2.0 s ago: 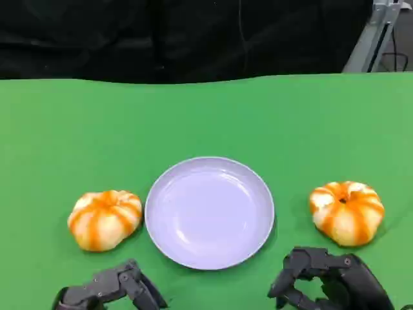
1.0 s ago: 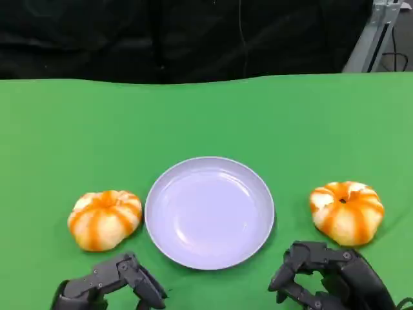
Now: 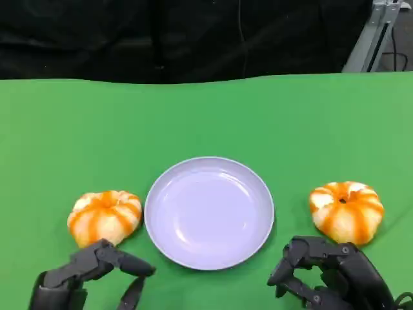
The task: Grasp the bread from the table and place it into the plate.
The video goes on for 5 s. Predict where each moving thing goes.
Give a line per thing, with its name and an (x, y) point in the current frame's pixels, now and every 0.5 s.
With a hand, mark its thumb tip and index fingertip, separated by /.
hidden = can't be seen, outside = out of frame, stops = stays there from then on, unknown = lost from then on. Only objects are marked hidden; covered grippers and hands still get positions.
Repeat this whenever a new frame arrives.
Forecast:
left robot hand: (142, 276)/(155, 270) (150, 278)/(144, 222) (139, 272)/(130, 208) (117, 249)/(116, 189) (112, 243)/(114, 184) (109, 242)/(113, 184) (111, 243)/(115, 184) (115, 246)/(118, 186) (119, 256)/(122, 191) (124, 265)/(125, 195) (124, 267)/(125, 197)
right robot hand: (282, 280)/(269, 284) (282, 280)/(269, 284) (283, 280)/(270, 284) (284, 280)/(271, 283) (286, 278)/(274, 282) (289, 277)/(276, 281) stops

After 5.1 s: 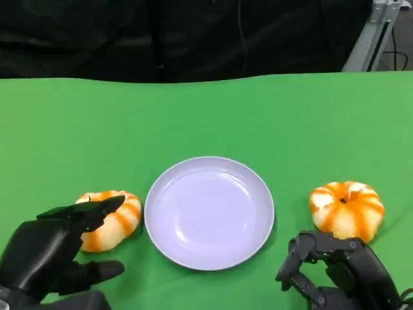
left robot hand: (124, 267)/(125, 197) (121, 261)/(121, 194) (117, 255)/(118, 191) (114, 249)/(115, 189) (115, 248)/(116, 190) (116, 247)/(118, 192) (112, 247)/(119, 195) (108, 246)/(121, 197) (106, 245)/(121, 200) (107, 244)/(121, 203) (109, 242)/(121, 206)

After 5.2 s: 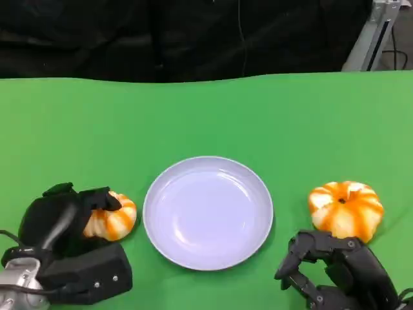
orange striped bread: (102, 216) (102, 216) (102, 216) (102, 216) (103, 213) (104, 207) (104, 200) stops
left robot hand: (109, 242)/(121, 207) (109, 242)/(121, 207) (109, 242)/(121, 207) (109, 242)/(121, 207) (110, 240)/(121, 205) (110, 235)/(121, 198) (110, 228)/(122, 191) (110, 228)/(122, 190) stops

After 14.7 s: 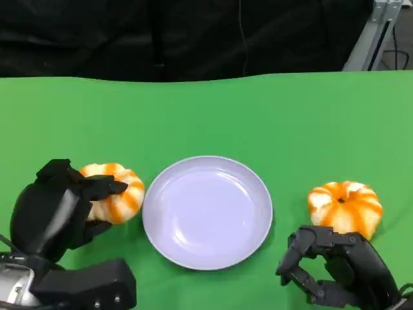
orange striped bread: (108, 193) (110, 190) (110, 190) (110, 190) (112, 188) (127, 184) (142, 181) (153, 181) (157, 182) (159, 183) (173, 187)
left robot hand: (112, 223)/(128, 186) (114, 222)/(130, 183) (114, 222)/(130, 183) (114, 222)/(130, 183) (115, 220)/(132, 183) (128, 216)/(148, 181) (141, 215)/(162, 180) (151, 215)/(173, 181) (154, 217)/(178, 183) (155, 217)/(179, 183) (168, 220)/(191, 187)

